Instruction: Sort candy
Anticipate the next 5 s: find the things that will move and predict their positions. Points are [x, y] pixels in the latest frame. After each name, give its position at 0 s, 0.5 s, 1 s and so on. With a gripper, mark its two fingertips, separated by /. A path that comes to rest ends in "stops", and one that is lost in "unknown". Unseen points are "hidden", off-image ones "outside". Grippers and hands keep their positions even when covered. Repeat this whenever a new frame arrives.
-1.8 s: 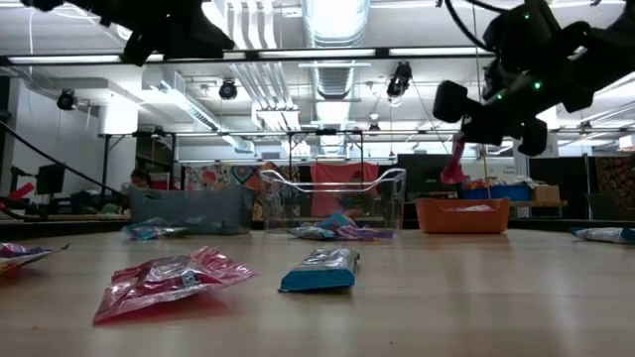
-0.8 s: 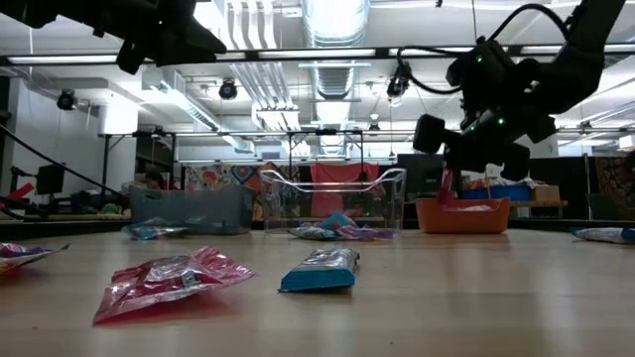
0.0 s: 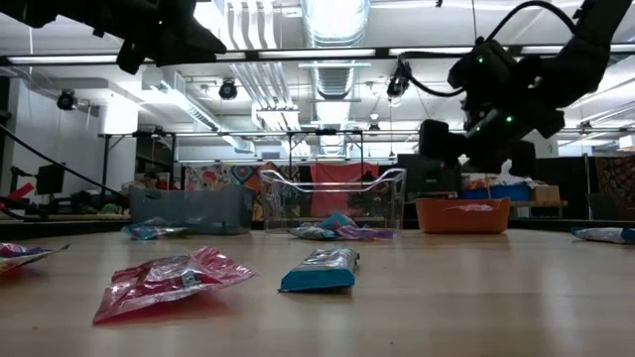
robot's left gripper: [216, 56]/[224, 49] [226, 53]/[232, 45] [195, 91]/[186, 76] [130, 122]/[120, 103] [46, 148]/[24, 135] outside outside outside outside [52, 108]/[52, 108] [36, 137]/[11, 129]
robot's right gripper: [443, 166]/[459, 169] [416, 138]/[429, 145] [401, 84]/[407, 97] [393, 74]/[399, 87] [382, 95]/[388, 105] [384, 95]/[389, 106] [384, 96]/[390, 106] [384, 95]/[390, 106] [384, 95]/[389, 105] [353, 80]/[355, 87] [338, 103]/[341, 112]

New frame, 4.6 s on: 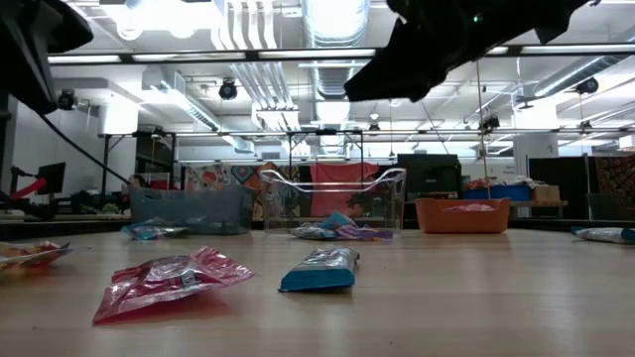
purple Haribo bag: [22, 254] [22, 254] [22, 254] [25, 247] [12, 242] [20, 185] [28, 193] [48, 233] [45, 238] [43, 234] [44, 230]
teal candy bag: [12, 262] [12, 262] [12, 262] [12, 262] [14, 260] [15, 224] [22, 240] [25, 267] stops
robot's left gripper: [50, 111]/[50, 111] [42, 143]/[9, 131] [25, 201]/outside outside outside outside [9, 214]/[9, 214] [30, 218]/[25, 219] [27, 214]/[27, 214] [73, 165]/[73, 165] [6, 221]/[6, 221]
robot's right gripper: [347, 89]/[349, 96] [338, 100]/[341, 110] [340, 99]/[343, 114] [344, 108]/[348, 122] [344, 108]/[348, 123] [344, 109]/[348, 123] [344, 109]/[348, 123] [344, 109]/[349, 125] [344, 109]/[348, 124] [285, 105]/[287, 117] [178, 131]/[199, 142]

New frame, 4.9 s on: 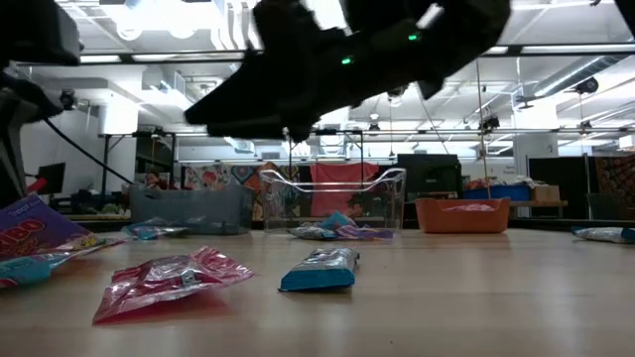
purple Haribo bag: [42, 230] [54, 228] [67, 225] [90, 218] [129, 203] [167, 231] [167, 231] [166, 231] [170, 222] [182, 198] [296, 137]
robot's left gripper: [16, 203]/[16, 203] [25, 263]/[25, 263] [56, 256]/[56, 256] [65, 250]/[65, 250] [79, 182]/[79, 182] [111, 127]/[111, 127] [123, 158]/[123, 158] [128, 153]/[128, 153] [130, 150]/[130, 150] [137, 137]/[137, 137] [148, 104]/[148, 104]
robot's right gripper: [195, 118]/[213, 130] [129, 165]/[160, 180] [105, 224]/[139, 227] [111, 216]/[124, 213] [132, 160]/[133, 160] [195, 166]/[195, 166] [220, 204]/[219, 203] [225, 236]/[216, 215] [204, 255]/[203, 240] [209, 216]/[209, 216] [318, 143]/[318, 143]

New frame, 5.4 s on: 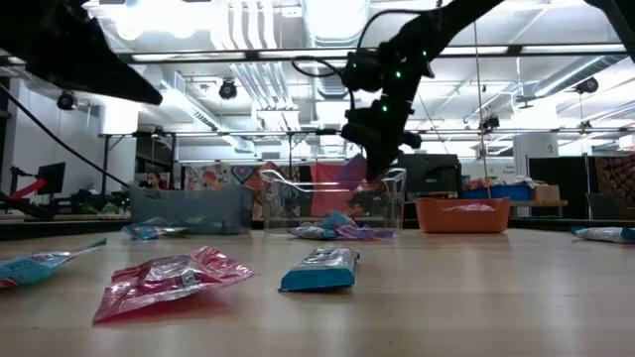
purple Haribo bag: [357, 177] [365, 218] stops
white and blue Hershey's bar: [313, 233] [313, 233] [313, 233] [313, 233] [313, 233] [311, 230] [306, 217] [300, 204] [292, 178] [274, 102] [270, 74]
robot's left gripper: [161, 100]/[161, 100] [174, 120]/[174, 120] [160, 156]/[160, 156] [162, 110]/[162, 110] [177, 41]/[177, 41] [183, 53]/[183, 53] [185, 55]/[185, 55] [188, 64]/[188, 64] [203, 59]/[203, 59] [224, 80]/[220, 74] [244, 78]/[239, 67]
robot's right gripper: [371, 178]/[371, 178] [370, 181]/[377, 180] [349, 119]/[354, 123] [337, 113]/[342, 118] [310, 190]/[316, 191] [311, 216]/[323, 213] [304, 240]/[324, 234] [312, 235]/[313, 234] [300, 184]/[301, 184] [285, 103]/[286, 105] [283, 79]/[283, 81]

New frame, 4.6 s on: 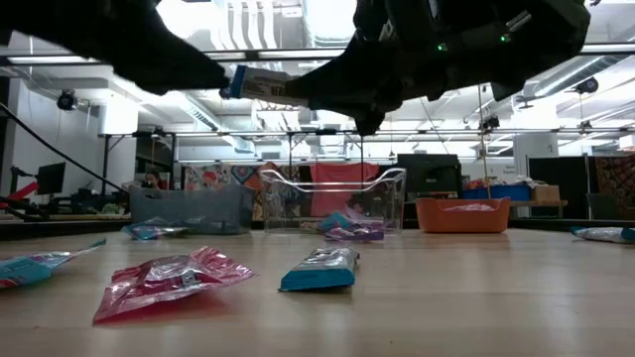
white and blue Hershey's bar: [270, 86] [270, 71] [271, 82] [247, 118] [210, 165] [212, 188] [209, 215] [206, 224] stops
robot's left gripper: [227, 82]/[223, 75] [252, 79]/[247, 70] [265, 60]/[264, 59] [234, 105]/[235, 105] [206, 153]/[207, 154] [214, 165]/[215, 167] [214, 165]/[216, 170] [229, 145]/[232, 147] [252, 92]/[250, 92] [255, 85]/[254, 85] [257, 84]/[256, 83]
robot's right gripper: [289, 96]/[289, 98] [283, 79]/[283, 80] [284, 86]/[285, 93] [319, 111]/[332, 123] [335, 94]/[345, 109] [343, 105]/[355, 121] [346, 106]/[360, 124] [390, 120]/[406, 138] [520, 178]/[548, 180] [588, 211]/[619, 198] [609, 248]/outside

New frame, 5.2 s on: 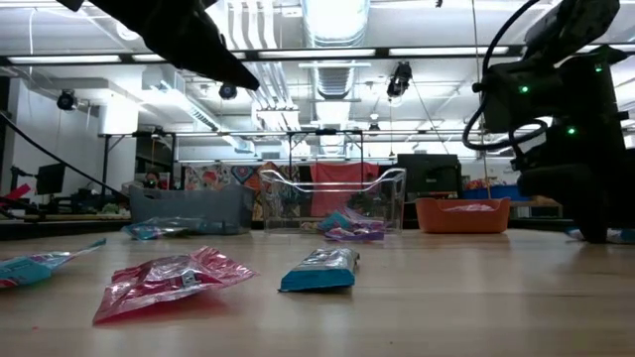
white and blue Hershey's bar: [603, 235] [558, 221] [490, 174] [417, 97] [422, 85] [423, 79] [419, 78] [383, 83] [244, 131] [211, 169] [210, 203]
robot's left gripper: [256, 86]/[255, 84] [263, 85]/[261, 81] [278, 70]/[276, 62] [327, 70]/[327, 63] [377, 82]/[376, 77] [393, 66]/[392, 61] [391, 61]/[391, 61] [355, 61]/[354, 61] [239, 109]/[239, 109] [207, 158]/[207, 158] [208, 168]/[210, 171]
robot's right gripper: [609, 255]/[632, 245] [595, 238]/[599, 237] [469, 180]/[472, 183] [407, 95]/[406, 102] [417, 79]/[415, 86] [421, 82]/[420, 90] [420, 84]/[417, 95] [408, 77]/[401, 117] [400, 83]/[396, 123] [389, 95]/[388, 129] [383, 106]/[386, 137]

